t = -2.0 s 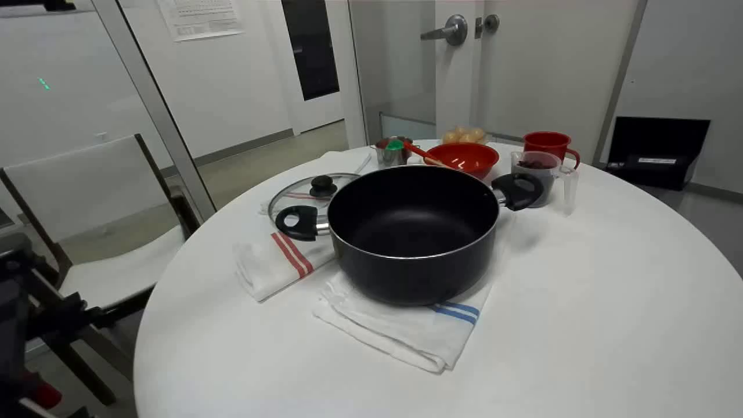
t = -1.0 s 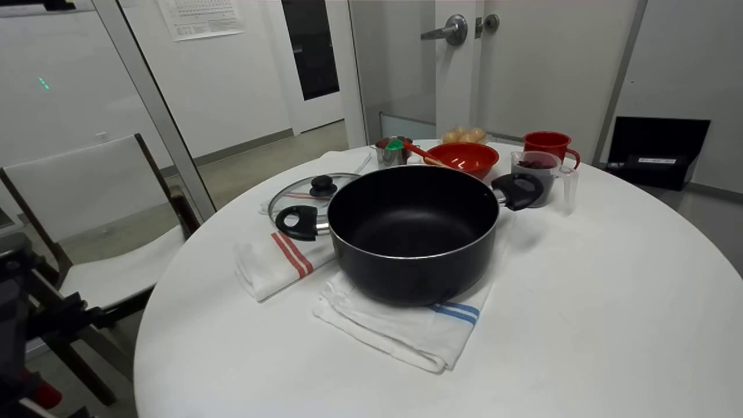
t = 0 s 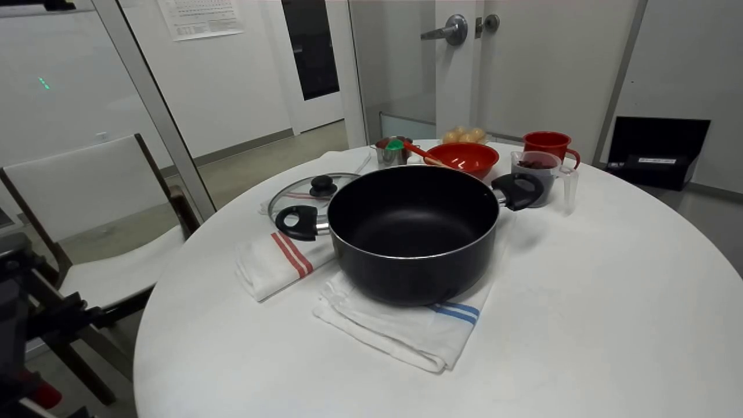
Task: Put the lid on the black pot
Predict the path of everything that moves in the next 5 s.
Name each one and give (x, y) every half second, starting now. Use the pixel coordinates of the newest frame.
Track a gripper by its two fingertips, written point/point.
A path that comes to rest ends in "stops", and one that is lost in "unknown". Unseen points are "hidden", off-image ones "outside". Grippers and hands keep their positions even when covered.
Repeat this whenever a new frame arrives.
gripper: outside outside (257, 40)/(215, 47) (296, 90)/(255, 92) (318, 126)/(278, 127) (331, 155)/(292, 154) (335, 174)/(296, 172) (335, 179)/(296, 176) (339, 186)/(300, 183) (335, 187)/(313, 185) (334, 183)/(314, 181)

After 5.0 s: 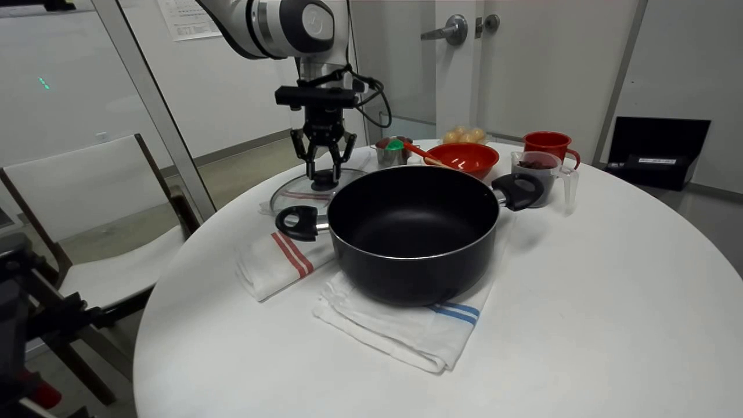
glass lid with black knob: (324, 195) (326, 172) (324, 144) (337, 134) (354, 130) (374, 139) (390, 151) (394, 164) (398, 178) (402, 191) (406, 194)
gripper: (334, 183)/(314, 181) (336, 156)/(315, 156) (331, 127)/(309, 127) (338, 110)/(316, 110) (360, 108)/(338, 108) (379, 118)/(357, 113) (396, 129)/(375, 121) (407, 144)/(387, 134) (406, 157)/(389, 145) (405, 167)/(391, 154) (408, 172)/(395, 159)

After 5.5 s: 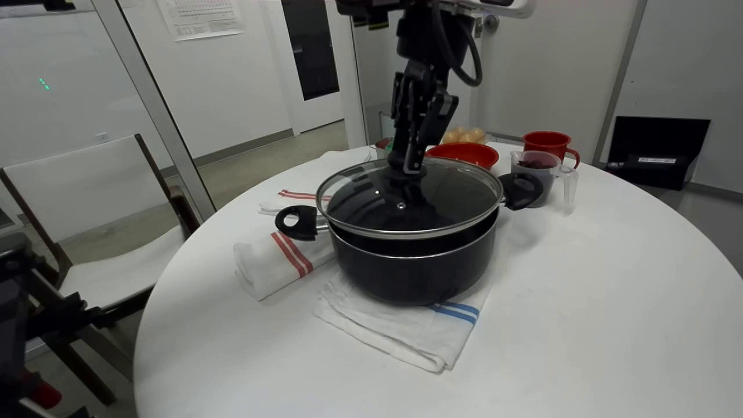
gripper: (411, 173)/(399, 159) (418, 174)/(405, 161) (423, 174)/(411, 161) (423, 173)/(410, 161) (421, 175)/(409, 162) (413, 179)/(402, 165) (411, 179)/(401, 164) (408, 181)/(401, 163) (408, 182)/(401, 163) (409, 187)/(403, 168) (414, 192)/(408, 172)

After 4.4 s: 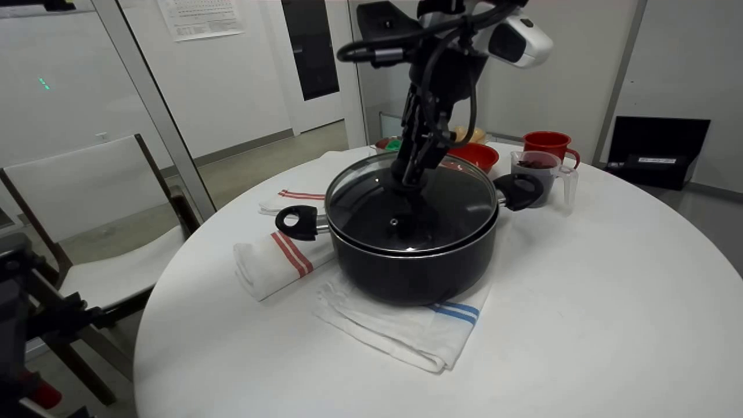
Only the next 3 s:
glass lid with black knob: (411, 202) (415, 206) (420, 211) (423, 215) stops
black two-handled pot: (413, 232) (417, 235) (420, 238) (423, 241) stops
white towel with blue stripes: (406, 301) (409, 305) (412, 308) (415, 312) stops
gripper: (408, 185)/(402, 166) (413, 191)/(407, 171) (417, 193)/(411, 173) (421, 195)/(414, 176) (423, 198)/(416, 180) (436, 197)/(419, 165) (433, 164)/(411, 137)

